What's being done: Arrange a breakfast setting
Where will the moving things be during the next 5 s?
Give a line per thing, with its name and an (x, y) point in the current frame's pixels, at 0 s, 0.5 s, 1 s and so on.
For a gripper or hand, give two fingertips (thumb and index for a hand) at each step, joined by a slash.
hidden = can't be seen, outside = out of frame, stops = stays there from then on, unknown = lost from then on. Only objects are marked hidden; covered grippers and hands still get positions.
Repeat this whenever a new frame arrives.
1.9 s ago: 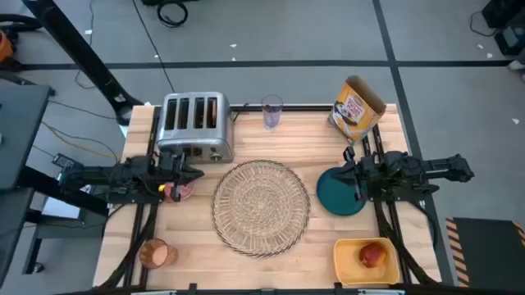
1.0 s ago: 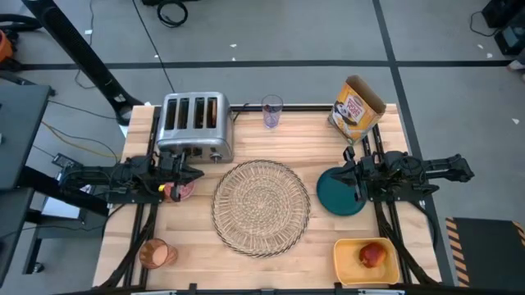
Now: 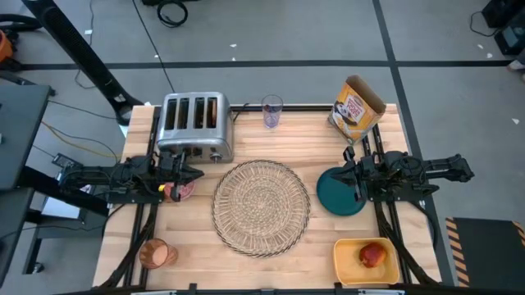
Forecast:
robot's left gripper: (204, 174)/(204, 174) (204, 173)/(204, 173) (200, 166)/(200, 166) (209, 168)/(209, 169) (201, 191)/(201, 192) (195, 201)/(196, 202) (195, 186)/(202, 189) (192, 184)/(199, 188) (185, 184)/(195, 189) (188, 186)/(198, 191) (190, 190)/(196, 193)
robot's right gripper: (329, 176)/(329, 174) (329, 176)/(329, 174) (329, 176)/(329, 174) (329, 176)/(329, 174) (329, 176)/(329, 174) (335, 161)/(335, 160) (345, 137)/(344, 136) (328, 139)/(328, 138) (300, 156)/(300, 152) (288, 165)/(288, 158) (287, 165)/(287, 158)

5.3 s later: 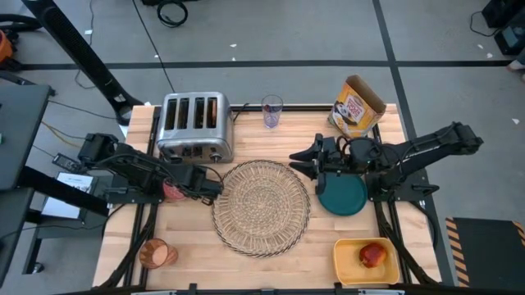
pink patterned bowl: (177, 185) (198, 191) (234, 198) (257, 200) (259, 200) stops
robot's left gripper: (192, 191)/(193, 192) (195, 200)/(195, 201) (228, 213)/(228, 214) (248, 211)/(247, 212) (250, 212)/(249, 213) (251, 209)/(250, 210) (252, 206)/(247, 212) (243, 193)/(236, 204) (229, 184)/(231, 198) (213, 197)/(212, 213) (218, 188)/(222, 201)
robot's right gripper: (288, 164)/(288, 157) (292, 160)/(293, 152) (295, 163)/(295, 154) (289, 167)/(290, 159) (287, 168)/(288, 160) (287, 171)/(288, 161) (286, 167)/(287, 157) (286, 159)/(289, 150) (280, 148)/(284, 139) (265, 183)/(268, 175) (280, 191)/(282, 183)

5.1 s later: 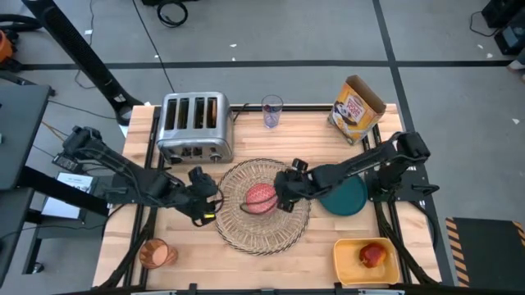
robot's left gripper: (219, 188)/(223, 201) (223, 189)/(227, 200) (225, 190)/(228, 201) (225, 183)/(229, 193) (225, 176)/(230, 186) (227, 174)/(232, 183) (226, 177)/(230, 189) (214, 195)/(217, 207) (212, 199)/(216, 211) (221, 198)/(224, 210) (242, 185)/(246, 197)
robot's right gripper: (279, 187)/(282, 180) (274, 186)/(277, 179) (271, 190)/(274, 183) (271, 192)/(273, 185) (272, 201)/(273, 193) (266, 191)/(268, 184) (284, 207)/(284, 200) (280, 204)/(280, 197) (286, 189)/(288, 181) (295, 156)/(299, 148) (333, 100)/(345, 93)

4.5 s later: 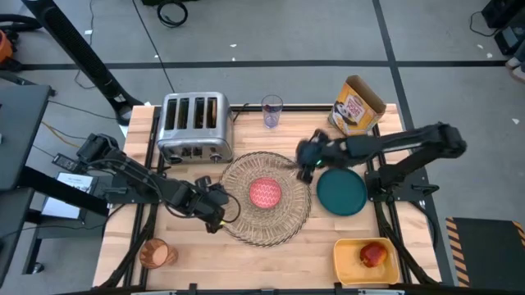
yellow cereal box: (356, 110) (356, 110) (356, 110) (356, 111) (351, 114) (335, 124) (312, 139) (298, 141) (295, 143) (292, 145) (288, 138)
robot's left gripper: (221, 198)/(224, 210) (242, 185)/(246, 197) (255, 171)/(258, 185) (261, 161)/(263, 177) (251, 151)/(254, 166) (252, 146)/(256, 160) (263, 139)/(269, 156) (272, 135)/(275, 152) (279, 144)/(281, 160) (280, 148)/(281, 157) (278, 147)/(278, 151)
robot's right gripper: (295, 156)/(299, 148) (333, 100)/(345, 93) (342, 94)/(354, 89) (344, 97)/(346, 96) (344, 97)/(344, 96) (325, 113)/(325, 113) (311, 135)/(311, 135) (304, 137)/(304, 137) (297, 140)/(297, 140) (296, 140)/(296, 139) (303, 123)/(303, 112)

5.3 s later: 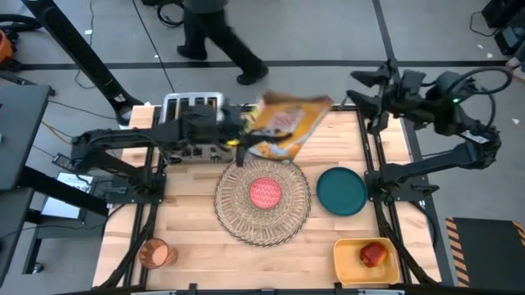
yellow cereal box: (284, 127) (236, 78) (233, 69) (244, 70) (243, 69) (259, 81) (296, 97) (305, 147) (310, 167) (310, 172) (311, 174)
orange shop vacuum: (2, 49) (2, 49) (2, 49) (2, 49) (2, 49) (2, 49) (2, 49) (4, 48) (13, 42) (42, 38) (97, 30)
robot's left gripper: (269, 131)/(269, 136) (235, 94)/(236, 100) (233, 88)/(234, 94) (246, 91)/(246, 97) (245, 90)/(246, 99) (212, 103)/(210, 122) (230, 146)/(230, 162) (236, 172)/(243, 185) (227, 184)/(237, 196) (235, 193)/(245, 203) (235, 195)/(245, 206)
robot's right gripper: (342, 92)/(346, 75) (304, 124)/(306, 109) (274, 119)/(275, 96) (272, 110)/(270, 88) (272, 105)/(271, 88) (294, 112)/(293, 94) (328, 125)/(326, 110) (334, 164)/(328, 152) (335, 175)/(331, 163) stops

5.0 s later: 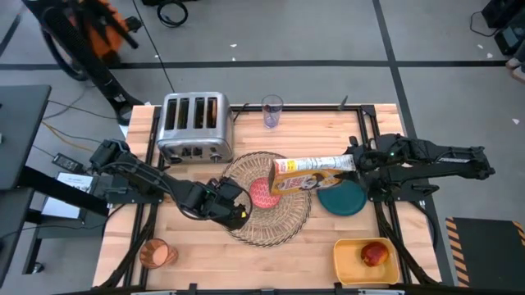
yellow cereal box: (311, 174) (305, 174) (301, 175) (298, 175) (295, 175) (297, 175) (304, 174) (307, 174) (303, 174) (303, 174) (308, 167)
orange shop vacuum: (97, 30) (117, 33) (139, 38) (164, 44) (188, 50) (215, 53) (246, 51) (268, 49) (276, 46) (277, 46) (282, 42)
coiled black cable: (172, 13) (172, 13) (172, 13) (172, 13) (172, 13) (172, 13) hidden hidden (148, 18) (156, 16) (178, 11)
human hand: outside outside outside outside outside (211, 18)/(207, 22) (246, 15)/(242, 20) (271, 11)/(267, 14) (282, 3)/(278, 5) (285, 6)/(281, 9) (290, 2)/(285, 5)
robot's left gripper: (235, 195)/(245, 206) (236, 194)/(246, 204) (235, 193)/(245, 204) (235, 193)/(244, 204) (234, 193)/(244, 204) (234, 193)/(244, 204) (234, 194)/(244, 205) (239, 194)/(249, 205) (253, 190)/(261, 201) (249, 186)/(258, 198) (252, 178)/(260, 190)
robot's right gripper: (332, 177)/(330, 164) (327, 177)/(324, 164) (322, 174)/(319, 160) (321, 171)/(317, 157) (319, 172)/(314, 158) (319, 171)/(315, 157) (328, 170)/(325, 156) (325, 173)/(322, 160) (322, 172)/(319, 159) (321, 170)/(319, 161) (329, 162)/(327, 154)

